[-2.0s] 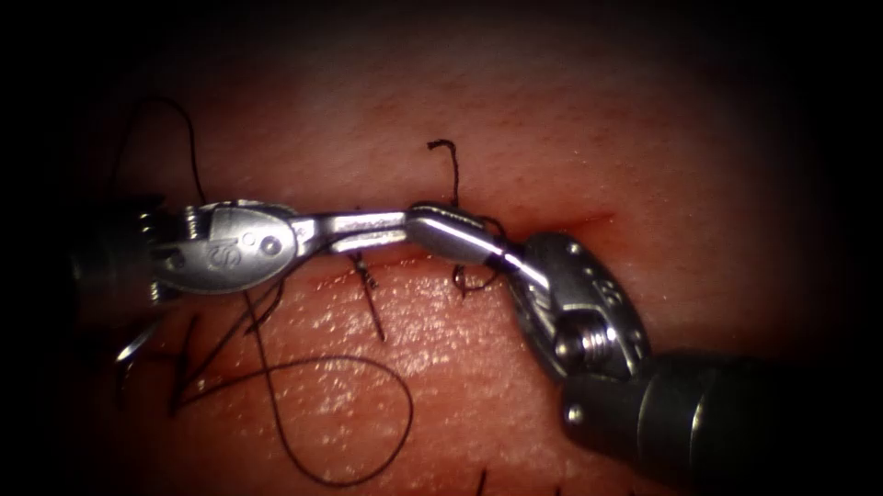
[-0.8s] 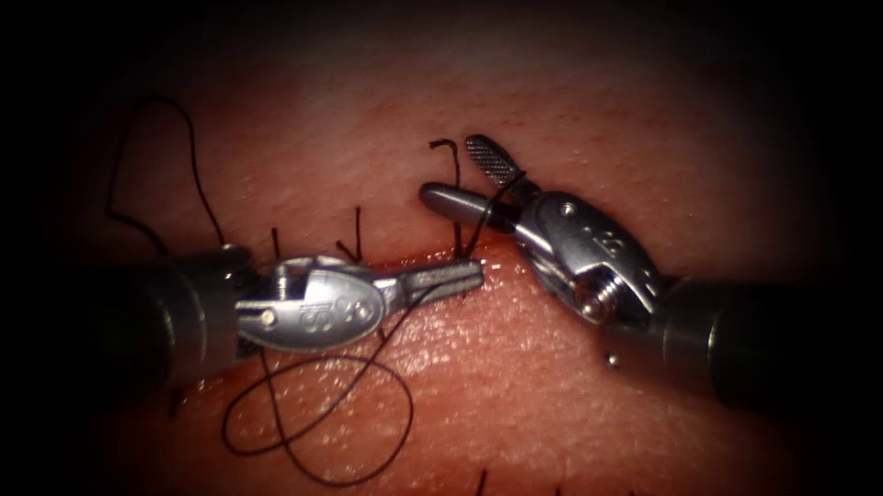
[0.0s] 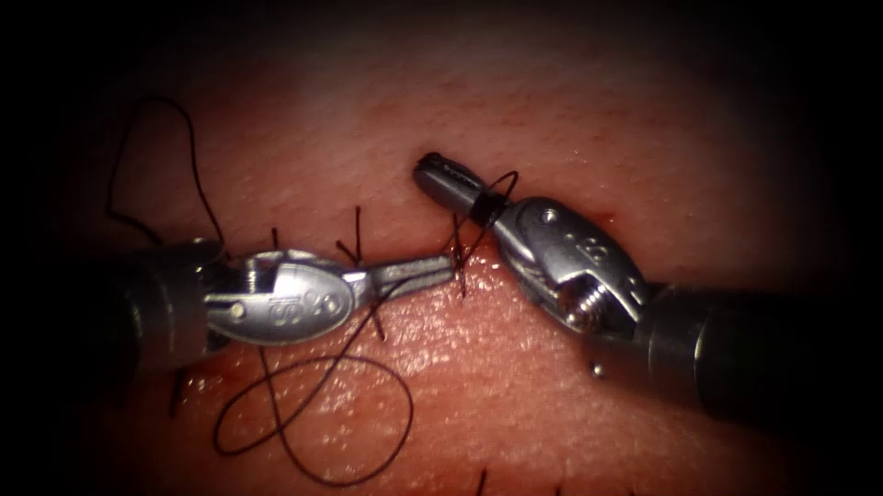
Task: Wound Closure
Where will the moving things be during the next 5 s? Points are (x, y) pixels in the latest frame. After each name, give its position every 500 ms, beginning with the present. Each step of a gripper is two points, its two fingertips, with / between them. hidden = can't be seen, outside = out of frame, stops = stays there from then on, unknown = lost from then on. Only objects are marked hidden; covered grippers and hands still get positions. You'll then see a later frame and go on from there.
long black suture thread: (290, 321) (284, 287) (280, 250) (283, 231) (285, 233) (280, 250) (273, 276) (271, 287) (272, 287) (271, 314) (271, 341)
short black suture tail: (439, 169) (451, 217) (460, 261) (458, 274) (448, 289) (453, 311) (469, 332) (475, 342) stops
left gripper: (451, 260)/(454, 276) (427, 129)/(430, 143) (404, 16)/(407, 25) (405, 0)/(407, 0) (413, 0)/(414, 2) (398, 29)/(400, 38) (375, 78)/(378, 96) (377, 97)/(380, 118) (396, 95)/(400, 118) (477, 247)/(479, 264) (557, 399)/(557, 409)
right gripper: (426, 156)/(415, 172) (445, 204)/(435, 220) (460, 251)/(452, 265) (458, 272)/(450, 286) (445, 290)/(437, 303) (462, 280)/(446, 313) (502, 249)/(475, 313) (483, 214)/(448, 290) (422, 176)/(382, 251) (533, 159)/(493, 235) (644, 142)/(604, 219)

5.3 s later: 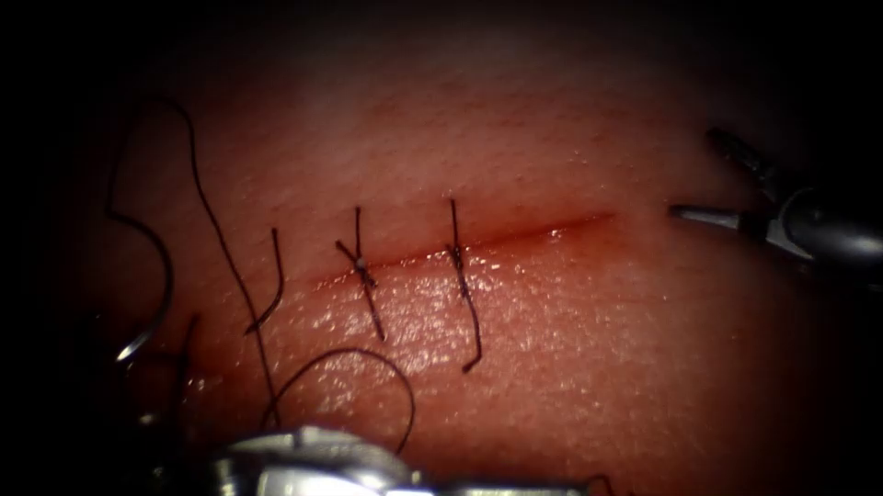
long black suture thread: (270, 357) (284, 362) (292, 364) (321, 369) (311, 368) (301, 367) stops
left gripper: (606, 490)/(604, 494) (560, 433)/(559, 494) (434, 325)/(452, 476) (452, 304)/(468, 394) (466, 317)/(475, 377) (479, 330)/(483, 361) (477, 326)/(477, 340) (453, 296)/(453, 313) (449, 293)/(451, 390) (457, 306)/(459, 410) (468, 320)/(470, 355)
right gripper: (711, 132)/(671, 209) (694, 128)/(654, 208) (642, 149)/(603, 236) (633, 158)/(594, 248) (627, 170)/(588, 262) (621, 183)/(583, 276) (598, 203)/(564, 296) (550, 234)/(526, 327) (548, 241)/(530, 333) stops

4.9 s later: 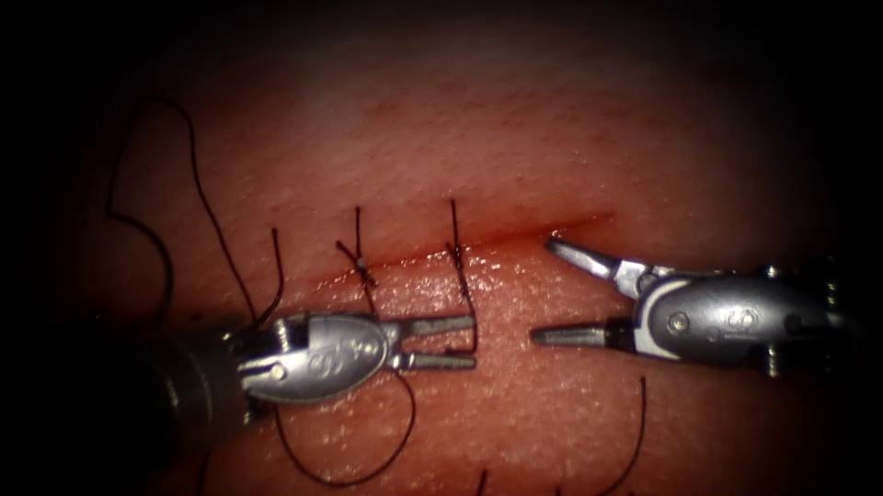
curved suture needle: (157, 282) (157, 282) (157, 282) (157, 282) (157, 282) (157, 282) (157, 282) (157, 282) (157, 282) (157, 282) (173, 266)
short black suture tail: (470, 343) (457, 318) (436, 296) (439, 304) (441, 313) (444, 321) (375, 226) (306, 131) (298, 114) (295, 107) (295, 107)
left gripper: (473, 321)/(476, 362) (448, 314)/(448, 328) (435, 291)/(436, 306) (438, 301)/(439, 316) (441, 311)/(441, 326) (444, 321)/(444, 336) (381, 234)/(382, 246) (319, 146)/(320, 156) (280, 125)/(296, 190) (204, 178)/(228, 279) (157, 240)/(180, 342)
right gripper: (546, 242)/(531, 336) (527, 254)/(512, 344) (454, 256)/(444, 343) (435, 238)/(423, 326) (416, 220)/(402, 309) (397, 203)/(381, 292) (482, 161)/(464, 255) (567, 118)/(546, 218) (559, 125)/(539, 223) (553, 129)/(535, 225) (555, 132)/(535, 227)

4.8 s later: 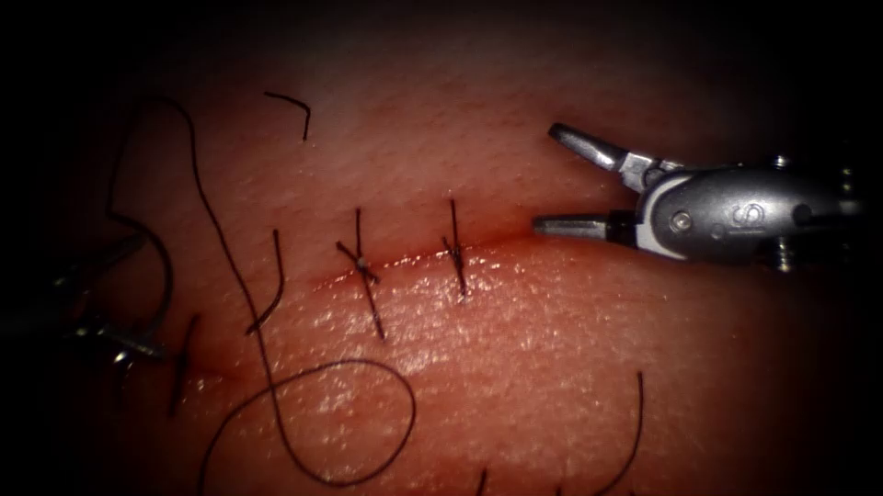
curved suture needle: (157, 282) (196, 242) (235, 203) (273, 163) (446, 148) (518, 143) (523, 145) (545, 151) (576, 158) (612, 214) (604, 226)
long black suture thread: (295, 366) (303, 355) (310, 344) (317, 333) (372, 306) (390, 292) (386, 288) (384, 283) (384, 278) (410, 256) (416, 254)
left gripper: (143, 240)/(168, 354) (178, 240)/(197, 323) (212, 240)/(226, 293) (246, 240)/(255, 262) (417, 221)/(430, 245) (487, 212)/(501, 237) (489, 209)/(504, 235) (492, 218)/(520, 283) (496, 234)/(545, 365) (524, 175)/(575, 319) (546, 178)/(582, 292)
right gripper: (550, 130)/(533, 225) (562, 135)/(538, 231) (574, 141)/(544, 237) (586, 146)/(549, 244) (629, 152)/(584, 219) (621, 136)/(563, 191) (579, 106)/(507, 160) (562, 85)/(504, 129) (562, 69)/(536, 97) (584, 118)/(575, 146) (572, 128)/(568, 160)

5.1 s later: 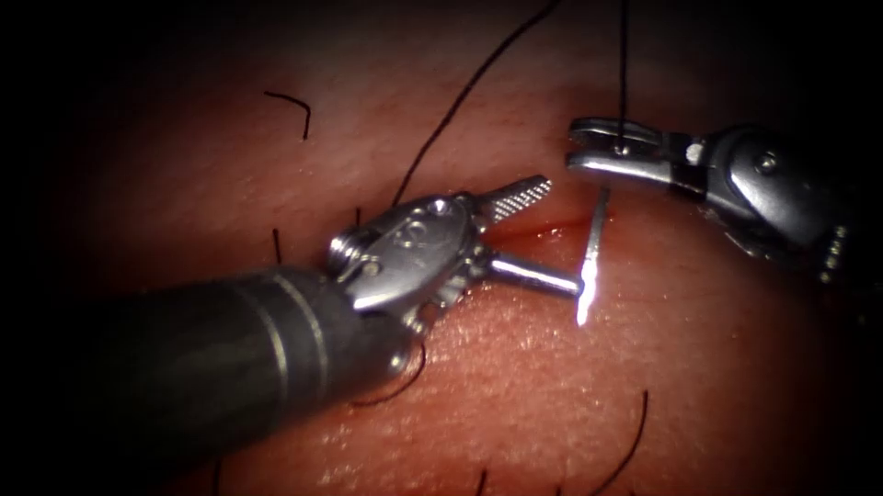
curved suture needle: (603, 227) (594, 230) (580, 237) (548, 254) (547, 251) (546, 248) (570, 212) (594, 175) (583, 152) (564, 134) (558, 128)
long black suture thread: (417, 254) (414, 255) (408, 257) (395, 259) (397, 259) (399, 259) (396, 256) (394, 253) (385, 251) (382, 249) (378, 255)
left gripper: (549, 182)/(581, 289) (582, 211)/(598, 268) (602, 239)/(604, 254) (575, 256)/(575, 266) (572, 254)/(572, 267) (568, 252)/(570, 269) (534, 252)/(552, 319) (499, 252)/(533, 370) (538, 281)/(549, 320) (550, 256)/(560, 278) (550, 278)/(562, 305)
right gripper: (570, 128)/(567, 161) (561, 132)/(558, 166) (552, 132)/(546, 182) (537, 122)/(526, 230) (523, 139)/(512, 209) (509, 156)/(498, 189) (532, 126)/(524, 157) (556, 96)/(551, 126) (550, 78)/(545, 109) (538, 66)/(531, 98) (530, 67)/(524, 96)

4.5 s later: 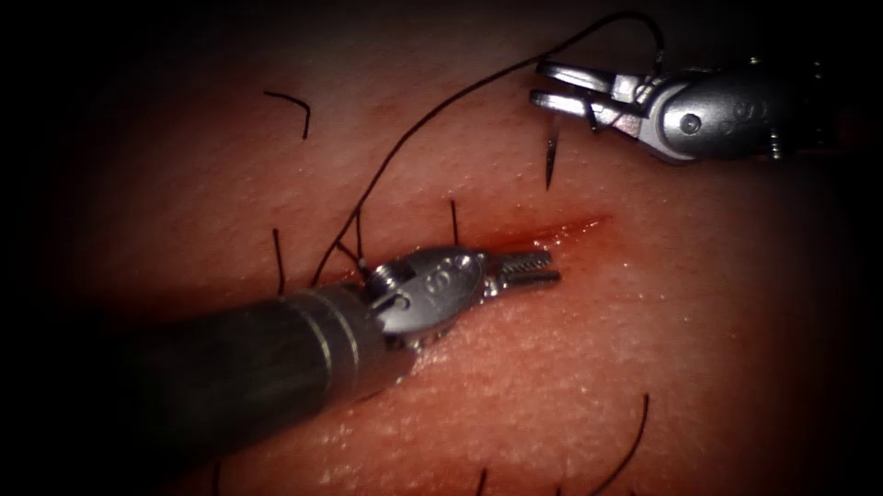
curved suture needle: (564, 134) (558, 128) (551, 125) (541, 133) (537, 162) (534, 230) (532, 252) (516, 243) (517, 236) (522, 230) (531, 236)
long black suture thread: (382, 249) (378, 255) (375, 260) (372, 268) (373, 281) (384, 305) (389, 316) (381, 306) (380, 296) (382, 285) (386, 289)
left gripper: (550, 256)/(560, 278) (550, 278)/(562, 305) (549, 295)/(563, 326) (547, 293)/(560, 324) (538, 293)/(550, 325) (523, 293)/(534, 324) (520, 289)/(531, 318) (519, 289)/(530, 319) (518, 290)/(529, 321) (517, 292)/(529, 323) (523, 289)/(537, 321)
right gripper: (538, 66)/(531, 98) (530, 67)/(524, 96) (521, 69)/(515, 96) (513, 80)/(506, 106) (510, 114)/(502, 139) (505, 188)/(498, 211) (506, 209)/(498, 235) (486, 199)/(475, 233) (484, 197)/(474, 229) (486, 197)/(479, 224) (499, 196)/(499, 253)

